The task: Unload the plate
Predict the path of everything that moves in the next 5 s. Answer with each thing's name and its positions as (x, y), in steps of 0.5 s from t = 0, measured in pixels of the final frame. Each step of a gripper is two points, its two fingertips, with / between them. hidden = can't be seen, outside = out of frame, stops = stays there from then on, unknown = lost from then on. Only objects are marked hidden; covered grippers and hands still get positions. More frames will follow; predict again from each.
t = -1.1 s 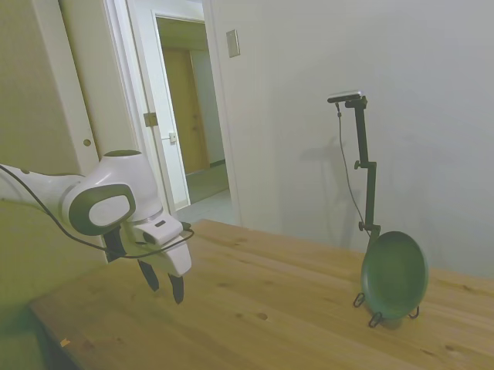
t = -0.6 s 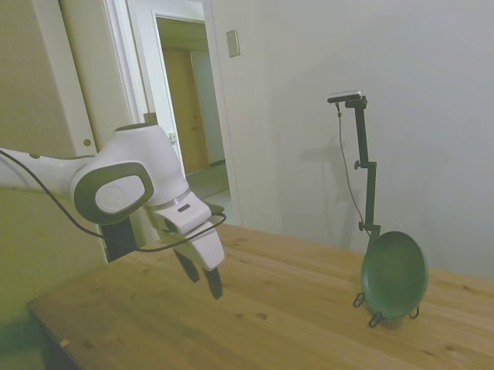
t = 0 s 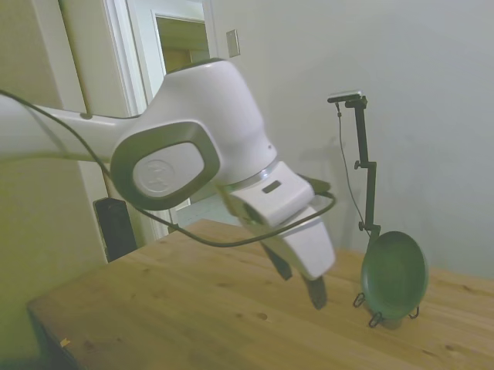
green plate: (394, 275) (394, 275) (394, 275) (394, 275) (394, 275) (385, 271) stops
black wire plate stand: (388, 296) (388, 296) (388, 296) (388, 296) (388, 296) (380, 290) stops
gripper: (319, 303)/(288, 276) (377, 298)/(338, 270) (466, 298)/(418, 270) (469, 289)/(422, 270) (474, 302)/(427, 285) (456, 290)/(413, 276) (450, 291)/(406, 277) (435, 273)/(396, 261) (436, 277)/(397, 265) (435, 278)/(398, 266) (427, 276)/(407, 269)

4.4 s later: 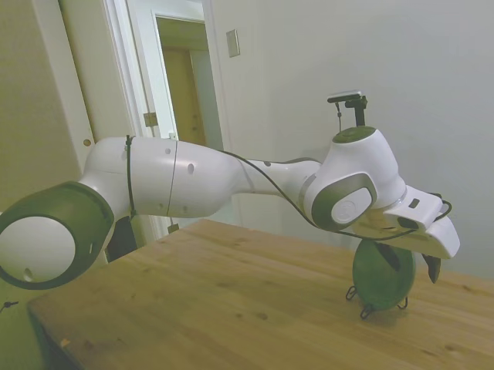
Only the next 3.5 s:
green plate: (384, 270) (386, 269) (388, 268) (391, 263) (355, 224) (298, 224) (267, 253) (266, 275)
gripper: (436, 278)/(397, 266) (431, 277)/(403, 268) (421, 274)/(412, 271) (415, 262)/(415, 262) (382, 215)/(382, 215) (314, 221)/(314, 221) (287, 262)/(287, 262) (293, 299)/(293, 299)

